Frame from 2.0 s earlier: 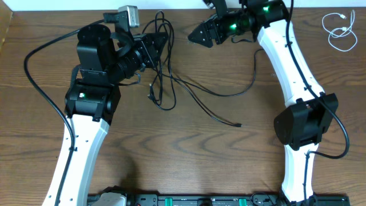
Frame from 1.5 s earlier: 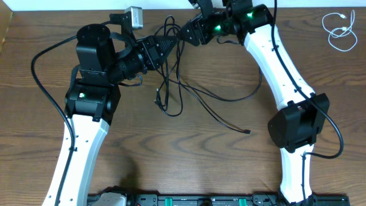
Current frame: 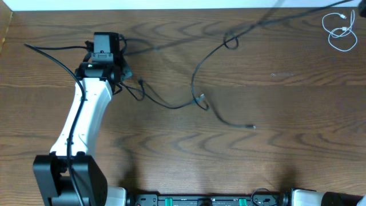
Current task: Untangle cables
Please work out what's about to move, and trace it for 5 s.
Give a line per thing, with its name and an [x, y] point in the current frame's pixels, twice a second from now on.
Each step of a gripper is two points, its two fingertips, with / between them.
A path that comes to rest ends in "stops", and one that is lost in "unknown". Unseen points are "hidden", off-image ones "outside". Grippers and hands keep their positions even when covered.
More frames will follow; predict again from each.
long black cable: [214, 54] [242, 54] [234, 66] [216, 68] [212, 65] stops
short black USB cable: [167, 93] [170, 91] [169, 94] [166, 92] [166, 92] [166, 92] [166, 92] [166, 92] [165, 94] [163, 97] [158, 78]
robot's left gripper: [114, 71]/[115, 71] [106, 77]/[107, 76] [96, 67]/[109, 62] [97, 73]/[111, 69] [100, 74]/[114, 70] [100, 76]/[115, 72] [101, 77]/[115, 73] stops
robot's right gripper: outside outside outside [235, 6]/[249, 6] [202, 33]/[222, 29] [172, 78]/[185, 74] [169, 84]/[181, 80] [169, 84]/[180, 80] [173, 92]/[181, 90] [176, 96]/[176, 96] [170, 70]/[170, 70]

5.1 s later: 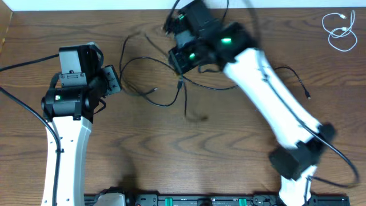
long black cable: [210, 63] [220, 60] [223, 59] [225, 58] [224, 58] [222, 60] [221, 60] stops
short black USB cable: [157, 74] [197, 40] [214, 45] [229, 48] [232, 55] [249, 100] stops
robot's left gripper: [101, 79]/[116, 75] [102, 77]/[120, 72] [130, 66]/[148, 64] [151, 61]/[172, 60] [155, 65]/[156, 65] [142, 73]/[143, 73] [141, 77]/[142, 76] [120, 64]/[131, 62] [119, 70]/[133, 67] stops
robot's right gripper: [172, 60]/[172, 60] [233, 20]/[233, 20] [275, 19]/[275, 19] [277, 24]/[277, 24] outside outside outside [322, 19]/[335, 21] [243, 46]/[261, 48] [220, 70]/[237, 71] [217, 76]/[230, 78]

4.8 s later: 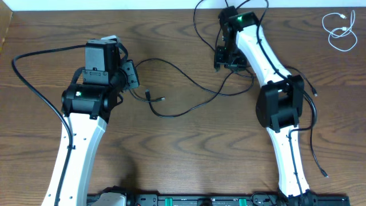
long black cable: [218, 61] [218, 61] [221, 61] [249, 53] stops
short black USB cable: [249, 100] [248, 100] [260, 72] [310, 66] [331, 29] [342, 39] [355, 48] [357, 71] [356, 88] [352, 101] [348, 111]
robot's left gripper: [118, 71]/[133, 68] [118, 71]/[133, 68] [118, 71]/[133, 68] [119, 71]/[133, 68] [123, 73]/[137, 71] [123, 71]/[137, 68] [123, 67]/[137, 65] [124, 66]/[138, 64] [125, 65]/[139, 63] [133, 64]/[145, 62] [131, 60]/[143, 58]
robot's right gripper: [218, 70]/[233, 71] [223, 76]/[224, 76] [249, 24]/[249, 24] outside outside outside outside outside outside outside outside

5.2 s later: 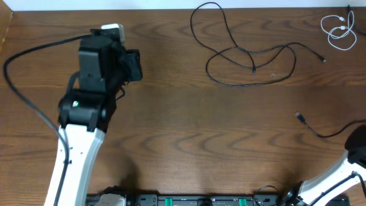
short black USB cable: [347, 114] [347, 114] [347, 114] [347, 114] [347, 114] [350, 111] [356, 98] [361, 83] [352, 77] stops
robot's left gripper: [124, 53]/[138, 52] [119, 58]/[133, 57] [120, 65]/[134, 64] [123, 65]/[137, 64] [123, 65]/[137, 64] [123, 65]/[137, 64] [123, 63]/[137, 62] [126, 64]/[139, 62] [126, 64]/[139, 63] [131, 67]/[143, 66] [131, 68]/[143, 67]
robot's right gripper: outside outside [321, 80]/[345, 88] [293, 109]/[315, 113] [293, 122]/[307, 125] [305, 116]/[305, 116] outside outside outside [298, 29]/[316, 41] [234, 49]/[255, 48]

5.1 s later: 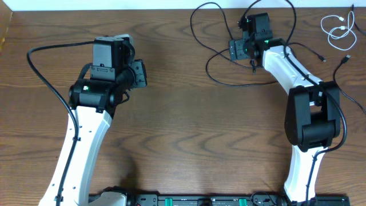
long black cable: [248, 51] [248, 51] [248, 51] [249, 60] [251, 69] [256, 76] [277, 71] stops
robot's right gripper: [231, 48]/[254, 43] [234, 53]/[253, 45] [231, 60]/[247, 52] [226, 76]/[240, 68] [233, 75]/[233, 75] [264, 44]/[264, 44] outside [351, 51]/[363, 55] [293, 74]/[311, 76] [285, 73]/[302, 78] [276, 72]/[289, 84]

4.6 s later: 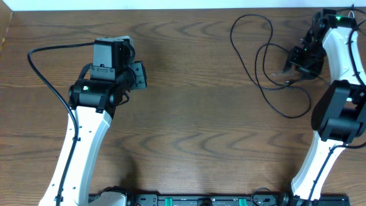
long black cable: [277, 71] [277, 71] [277, 70] [271, 68] [292, 38] [343, 72] [353, 79] [352, 83] [350, 87] stops
robot's left gripper: [131, 71]/[143, 70] [131, 71]/[143, 70] [131, 71]/[143, 70] [131, 71]/[143, 70] [131, 71]/[143, 70] [131, 71]/[143, 70] [131, 72]/[143, 71] [131, 70]/[143, 69] [130, 70]/[143, 69] [115, 72]/[146, 70] [118, 77]/[149, 75]
robot's right gripper: [284, 71]/[298, 78] [278, 76]/[291, 88] [278, 78]/[291, 90] [282, 79]/[282, 79] [336, 21]/[336, 21] outside outside outside outside [279, 37]/[315, 35] [291, 57]/[333, 53]

